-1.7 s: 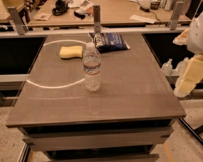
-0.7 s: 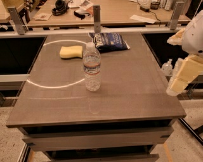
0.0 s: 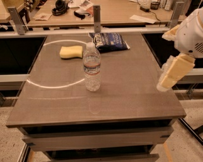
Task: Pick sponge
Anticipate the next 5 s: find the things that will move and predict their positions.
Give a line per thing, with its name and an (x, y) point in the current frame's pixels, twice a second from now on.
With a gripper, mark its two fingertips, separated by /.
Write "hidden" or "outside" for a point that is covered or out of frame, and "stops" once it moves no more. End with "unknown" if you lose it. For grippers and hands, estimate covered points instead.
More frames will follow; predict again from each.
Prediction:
robot gripper: (161, 89)/(163, 37) (155, 80)/(157, 31) (146, 74)/(147, 30) (137, 70)/(135, 30) (134, 69)/(132, 30) (131, 68)/(129, 30) (125, 64)/(124, 28) (119, 60)/(118, 26) (112, 57)/(112, 25) (105, 57)/(104, 27) (99, 58)/(97, 28)

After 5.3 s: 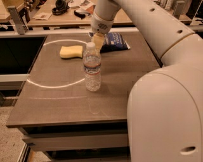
robot gripper: (94, 58)/(92, 29) (87, 58)/(85, 30) (83, 59)/(81, 30) (79, 59)/(77, 31) (75, 59)/(74, 32) (74, 59)/(73, 33) (72, 58)/(72, 34) (74, 59)/(73, 35) (75, 61)/(74, 37) (76, 62)/(75, 39) (73, 63)/(72, 41)

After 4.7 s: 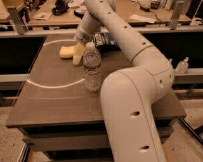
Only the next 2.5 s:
yellow sponge: (71, 52) (71, 52) (70, 54) (70, 55) (72, 51) (74, 48)
robot gripper: (75, 63)/(75, 39) (72, 63)/(71, 42) (71, 62)/(70, 47) (71, 61)/(71, 50) (73, 57)/(73, 47) (75, 54)/(74, 43)

